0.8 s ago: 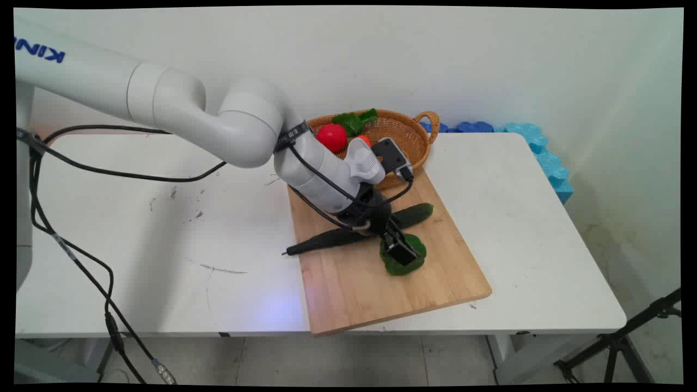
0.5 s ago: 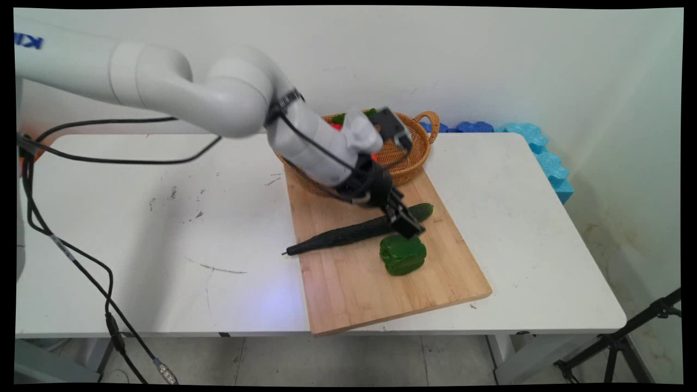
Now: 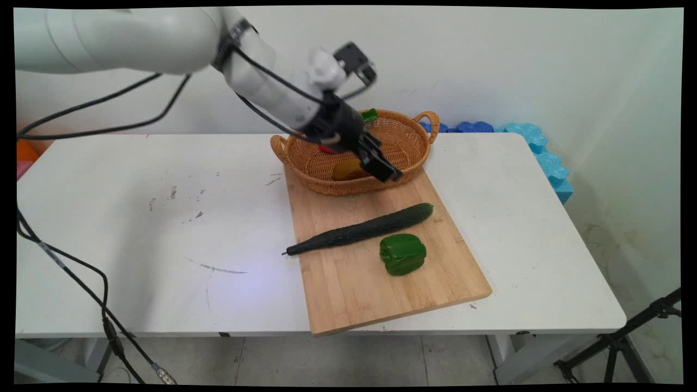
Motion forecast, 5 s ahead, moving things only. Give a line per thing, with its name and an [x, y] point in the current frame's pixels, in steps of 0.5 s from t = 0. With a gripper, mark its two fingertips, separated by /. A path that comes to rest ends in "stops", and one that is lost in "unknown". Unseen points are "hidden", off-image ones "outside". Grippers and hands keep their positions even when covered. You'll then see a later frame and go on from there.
brown potato: [351, 171] [351, 171] [351, 171] [351, 171] [350, 170] [350, 168] [345, 164] [339, 157] [331, 176] [325, 214] [330, 246]
black robot gripper: [390, 180]/[395, 171] [353, 156]/[359, 150] [343, 166]/[347, 157] [348, 173]/[347, 161] [352, 174]/[348, 162] [353, 173]/[348, 160] [347, 169]/[342, 156] [339, 164]/[334, 150] [330, 184]/[326, 167] [322, 223]/[321, 203] [327, 257]/[327, 235]

